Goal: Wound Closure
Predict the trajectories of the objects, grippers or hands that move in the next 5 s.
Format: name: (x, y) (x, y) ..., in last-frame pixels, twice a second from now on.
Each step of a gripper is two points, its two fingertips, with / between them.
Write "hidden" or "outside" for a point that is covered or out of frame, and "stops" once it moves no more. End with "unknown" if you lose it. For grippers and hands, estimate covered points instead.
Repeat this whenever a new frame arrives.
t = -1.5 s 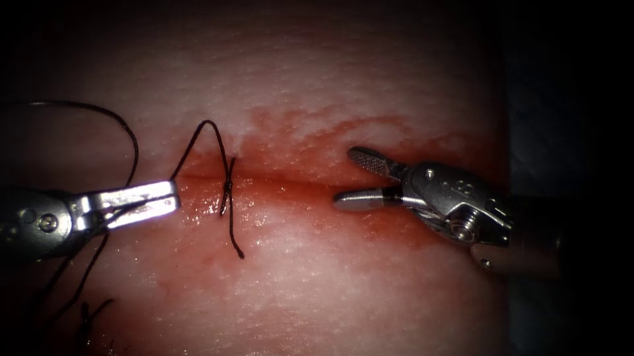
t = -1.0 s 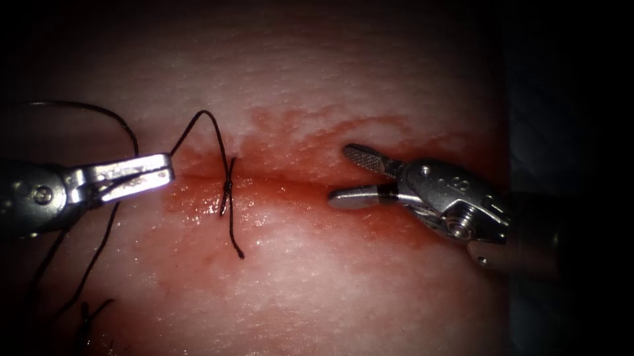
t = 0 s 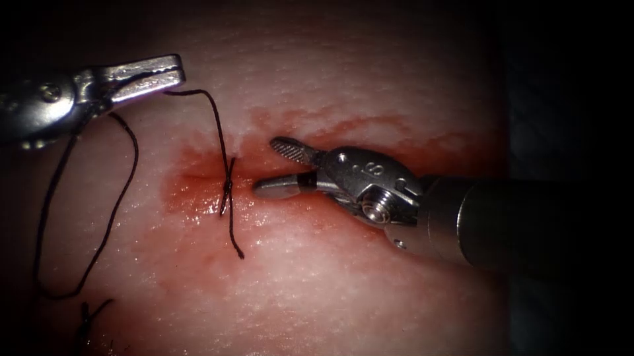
long black suture thread: (111, 163) (111, 158) (111, 153) (111, 150) (112, 147) (116, 144) (118, 144) (117, 144) (113, 144) (103, 146) (100, 156)
left gripper: (179, 60)/(183, 76) (190, 40)/(194, 56) (200, 19)/(204, 36) (207, 11)/(211, 29) (216, 6)/(221, 23) (228, 2)/(233, 17) (233, 3)/(238, 18) (231, 2)/(235, 16) (217, 0)/(222, 13) (194, 4)/(199, 17) (184, 25)/(189, 40)
right gripper: (271, 142)/(254, 188) (239, 135)/(219, 180) (207, 128)/(185, 173) (188, 126)/(165, 169) (178, 126)/(156, 168) (173, 131)/(159, 159) (172, 140)/(168, 148) (183, 140)/(175, 155) (193, 125)/(169, 169) (213, 130)/(191, 175) (248, 137)/(227, 184)

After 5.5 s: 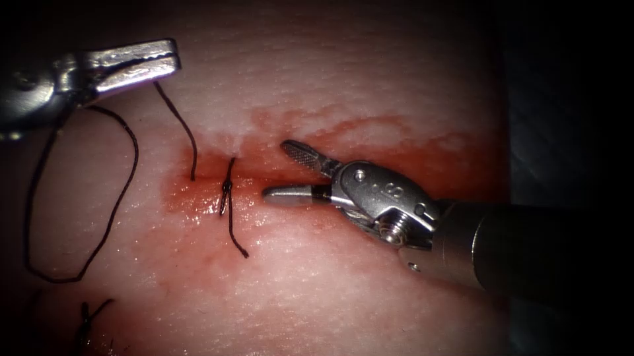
long black suture thread: (97, 166) (127, 199) (139, 250) (144, 287) (144, 293) (144, 295) (149, 289) (156, 283) (154, 283) (145, 288) (144, 289)
left gripper: (174, 45)/(179, 64) (218, 151)/(223, 174) (341, 277)/(343, 300) outside outside (331, 351)/(336, 355) (290, 313)/(293, 355) (239, 265)/(240, 355) (216, 244)/(217, 345) (211, 239)/(215, 328) (182, 181)/(184, 262)
right gripper: (282, 144)/(263, 194) (307, 137)/(289, 188) (374, 121)/(359, 171) (386, 128)/(371, 179) (393, 128)/(379, 178) (393, 130)/(379, 180) (390, 132)/(377, 182) (387, 134)/(375, 184) (373, 141)/(361, 193) (351, 153)/(339, 207) (350, 140)/(341, 195)

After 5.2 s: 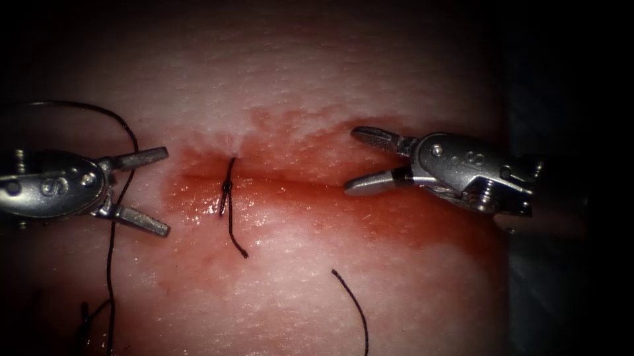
black suture knot with tails: (230, 204) (230, 204) (230, 204) (230, 204) (230, 204) (229, 203) (226, 200) (224, 194) (223, 186) stops
left gripper: (167, 152)/(168, 231) (207, 192)/(209, 267) (240, 211)/(240, 280) (247, 215)/(246, 278) (249, 220)/(247, 274) (250, 238)/(250, 262) (242, 235)/(242, 246) (230, 217)/(230, 228) (226, 208)/(226, 219) stops
right gripper: (352, 133)/(344, 188) (352, 132)/(344, 187) (352, 137)/(344, 192) (352, 139)/(345, 193) (352, 140)/(345, 195) (352, 143)/(345, 198) (348, 149)/(342, 205) (341, 159)/(337, 215) (332, 171)/(331, 229) (327, 170)/(326, 228) (327, 168)/(328, 225)

